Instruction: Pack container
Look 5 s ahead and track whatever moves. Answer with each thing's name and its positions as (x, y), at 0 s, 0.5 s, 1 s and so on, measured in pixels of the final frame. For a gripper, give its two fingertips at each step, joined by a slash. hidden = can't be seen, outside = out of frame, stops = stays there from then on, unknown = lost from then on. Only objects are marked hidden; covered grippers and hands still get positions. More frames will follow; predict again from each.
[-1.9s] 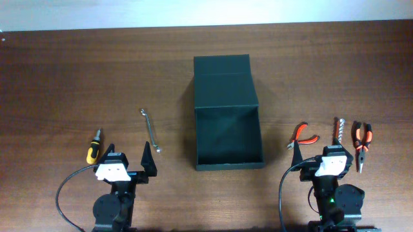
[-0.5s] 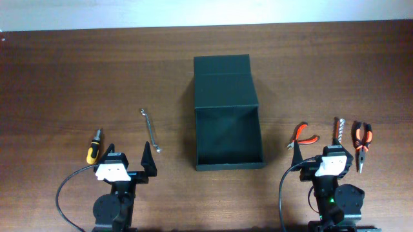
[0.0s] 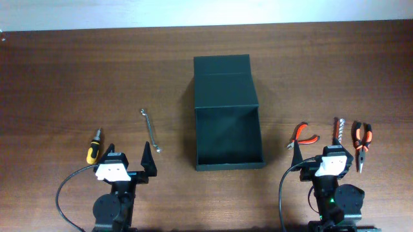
robot's left gripper: (114, 145)/(147, 143) (114, 145)/(147, 143) (114, 145)/(147, 143) (116, 147)/(147, 144) (108, 132)/(144, 128) (115, 111)/(151, 111) (116, 111)/(152, 114) stops
robot's right gripper: (297, 142)/(332, 139) (297, 142)/(332, 139) (297, 142)/(332, 139) (298, 142)/(332, 141) (305, 137)/(341, 138) (299, 120)/(333, 127) (295, 110)/(321, 129) (285, 121)/(312, 135) (283, 123)/(310, 134) (282, 130)/(309, 141) (281, 130)/(306, 141)

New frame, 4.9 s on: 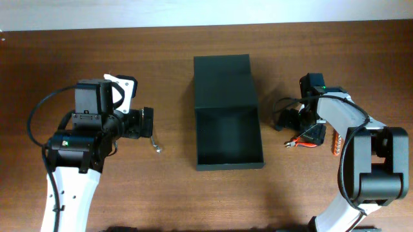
small red-handled cutters: (301, 139) (302, 139) (300, 138) (298, 136) (292, 131) (265, 115) (241, 124) (227, 134) hidden (230, 150) (230, 150)
robot's left gripper: (116, 110)/(152, 114) (116, 110)/(152, 114) (116, 110)/(152, 114) (116, 110)/(152, 114) (116, 110)/(152, 114) (113, 110)/(149, 114) (80, 118)/(116, 109) stops
robot's right gripper: (280, 130)/(307, 141) (284, 131)/(301, 138) (289, 133)/(296, 136) (292, 134)/(293, 134) (294, 129)/(294, 129) (271, 103)/(271, 103) (228, 129)/(228, 129) (225, 143)/(225, 143) (225, 160)/(230, 144) (228, 107)/(246, 92) (331, 91)/(366, 97)

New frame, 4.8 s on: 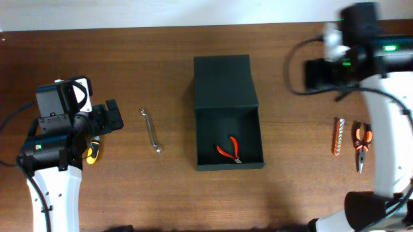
orange socket rail: (338, 136) (338, 136) (338, 136) (338, 136) (338, 136) (337, 136) (331, 135) (331, 126) (330, 118) (297, 92) (237, 121)
robot's left gripper: (80, 118)/(116, 109) (79, 117)/(116, 108) (79, 115)/(116, 108) (80, 115)/(117, 108) (80, 115)/(117, 108) (80, 115)/(117, 107) (80, 115)/(117, 107) (80, 115)/(117, 107) (80, 114)/(117, 107) (80, 113)/(117, 106) (79, 110)/(116, 104)
robot's right gripper: (305, 82)/(339, 80) (328, 112)/(360, 121) (320, 118)/(350, 127) (324, 120)/(353, 130) (318, 128)/(345, 138) (322, 131)/(339, 137) (327, 133)/(333, 135) (329, 133)/(331, 134) (328, 134)/(329, 135) (288, 78)/(289, 77) (232, 122)/(233, 121)

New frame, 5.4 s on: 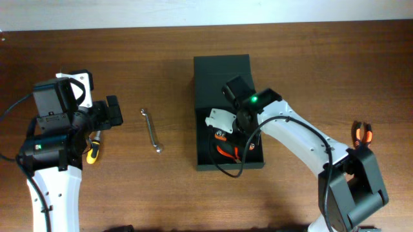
robot's right gripper: (231, 142)/(232, 140) (230, 153)/(234, 137) (252, 80)/(274, 65) (367, 80)/(406, 90) (341, 118)/(372, 128) (334, 127)/(363, 135) (334, 129)/(362, 137) (335, 132)/(363, 140) (334, 135)/(360, 143) (339, 136)/(354, 141) (343, 137)/(350, 139)

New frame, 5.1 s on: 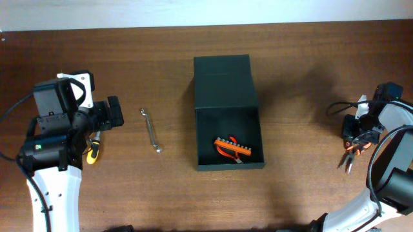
orange and black needle-nose pliers: (356, 148) (352, 148) (348, 138) (316, 100) (246, 115) (242, 135) (239, 142) (235, 140) (232, 142) (230, 144) (230, 145)
robot's left gripper: (80, 109)/(118, 103) (80, 109)/(118, 103) (81, 109)/(118, 103) (82, 109)/(119, 103) (82, 110)/(119, 104) (82, 110)/(119, 104) (83, 110)/(119, 104) (83, 111)/(120, 105) (83, 111)/(120, 105) (83, 111)/(120, 106) (103, 106)/(142, 105)
robot's right gripper: (344, 137)/(349, 139) (345, 137)/(346, 138) (340, 137)/(341, 137) (299, 76)/(299, 76) (227, 121)/(227, 121) (226, 146)/(226, 145) (226, 147)/(226, 146) (218, 144)/(218, 144) (218, 148)/(218, 147) (217, 162)/(220, 138) (233, 99)/(253, 75)

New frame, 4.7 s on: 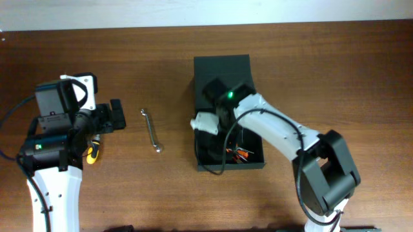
silver wrench: (150, 130) (150, 130) (150, 130) (150, 130) (150, 130) (150, 130) (150, 130) (150, 130) (147, 132) (149, 134) (180, 98)
robot's left gripper: (84, 112)/(121, 107) (124, 107)/(162, 107) (138, 122)/(169, 113) (131, 126)/(158, 113) (138, 132)/(164, 120) (137, 132)/(163, 122) (136, 134)/(161, 124) (141, 132)/(154, 128) (147, 130)/(149, 130) (150, 132)/(150, 131) (198, 82)/(198, 82)
robot's right gripper: (218, 159)/(224, 133) (285, 56)/(319, 40) (330, 62)/(367, 58) (325, 65)/(360, 63) (325, 65)/(360, 63) (325, 65)/(360, 63) (345, 67)/(381, 70) (377, 73)/(411, 85) stops

